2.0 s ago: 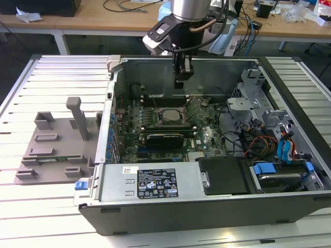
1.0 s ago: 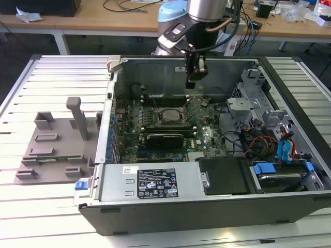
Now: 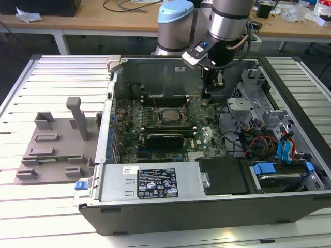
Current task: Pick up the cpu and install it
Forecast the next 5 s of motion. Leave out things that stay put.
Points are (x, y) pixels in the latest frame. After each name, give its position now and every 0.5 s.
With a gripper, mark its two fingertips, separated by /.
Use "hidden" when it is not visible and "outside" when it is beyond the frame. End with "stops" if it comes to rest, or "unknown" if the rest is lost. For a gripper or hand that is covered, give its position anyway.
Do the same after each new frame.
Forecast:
metal CPU socket load plate: (191, 108) (191, 108) (190, 108) (189, 108) (188, 107) (186, 107) (183, 106) (180, 107) (178, 108) (176, 110) (174, 111)
gripper: (205, 97)/(205, 97) (206, 102)/(206, 102) (205, 105)/(205, 105) (205, 105)/(205, 105) (200, 105)/(200, 105) (196, 105)/(196, 105) (191, 106)/(191, 106) (188, 106)/(188, 106) (184, 106)/(184, 106) (177, 108)/(177, 108) (173, 112)/(173, 112)

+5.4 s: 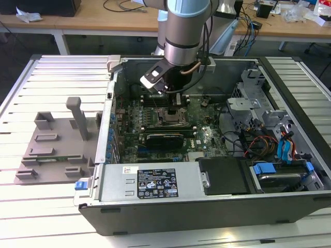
gripper: (171, 113)/(171, 113) (167, 115)/(167, 115) (165, 117)/(165, 117) (168, 117)/(168, 117) (172, 116)/(172, 116) (174, 112)/(174, 112) (174, 108)/(174, 108) (175, 102)/(175, 102) stops

